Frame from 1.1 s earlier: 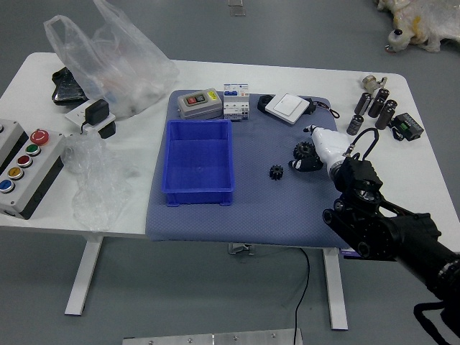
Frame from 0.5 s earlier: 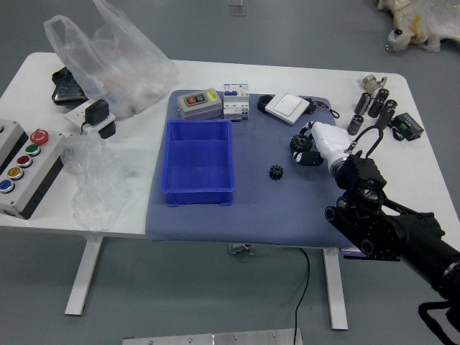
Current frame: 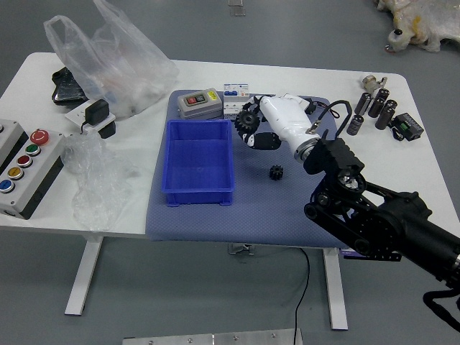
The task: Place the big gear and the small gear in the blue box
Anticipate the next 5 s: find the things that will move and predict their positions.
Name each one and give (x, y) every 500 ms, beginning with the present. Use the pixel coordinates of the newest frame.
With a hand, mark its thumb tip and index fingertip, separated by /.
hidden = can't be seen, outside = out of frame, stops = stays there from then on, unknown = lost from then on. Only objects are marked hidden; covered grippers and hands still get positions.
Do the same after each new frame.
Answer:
big black gear: (247, 122) (204, 149) (183, 165) stops
small black gear: (276, 172) hidden hidden (276, 172) (276, 172) (276, 173) (272, 164) (243, 147) (210, 152) (220, 166) (221, 166)
white and black robot hand: (246, 137)/(244, 108) (203, 163)/(198, 135) (207, 166)/(198, 140) (254, 132)/(253, 106) (261, 175)/(267, 139) (267, 183)/(270, 156) (269, 171)/(267, 157) (241, 155)/(237, 139) (208, 153)/(201, 134) (225, 141)/(221, 119) (303, 106)/(308, 82)

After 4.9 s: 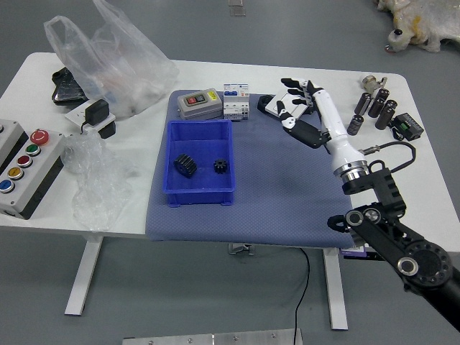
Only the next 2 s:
white and black robot hand: (279, 103)/(282, 80) (398, 118)/(411, 89) (423, 107)/(431, 88) (421, 108)/(428, 89) (420, 109)/(427, 91)

